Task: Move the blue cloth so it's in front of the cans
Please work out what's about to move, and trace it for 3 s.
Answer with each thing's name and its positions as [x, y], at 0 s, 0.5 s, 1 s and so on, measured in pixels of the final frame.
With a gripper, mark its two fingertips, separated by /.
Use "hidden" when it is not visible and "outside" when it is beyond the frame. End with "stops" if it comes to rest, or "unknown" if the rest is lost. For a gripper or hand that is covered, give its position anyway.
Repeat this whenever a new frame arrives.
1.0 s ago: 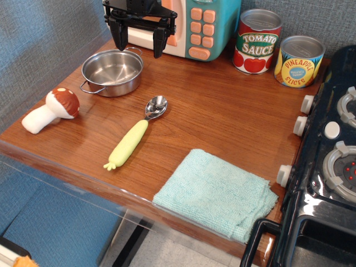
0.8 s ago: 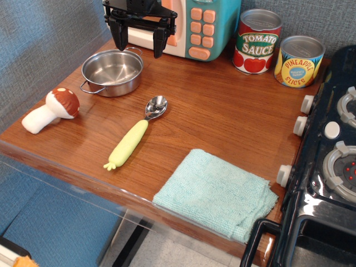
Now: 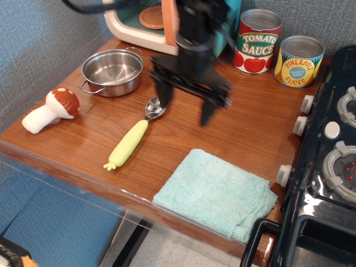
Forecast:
light blue cloth: [215, 194] [215, 194] [215, 194] [231, 171] [231, 117] [238, 99] [241, 97]
black robot gripper: [164, 107]/[204, 125] [177, 152]/[218, 175] [175, 186]/[216, 212] [195, 165]/[233, 185] [198, 118]/[234, 127] [207, 101]/[242, 108] [217, 82]/[256, 88]

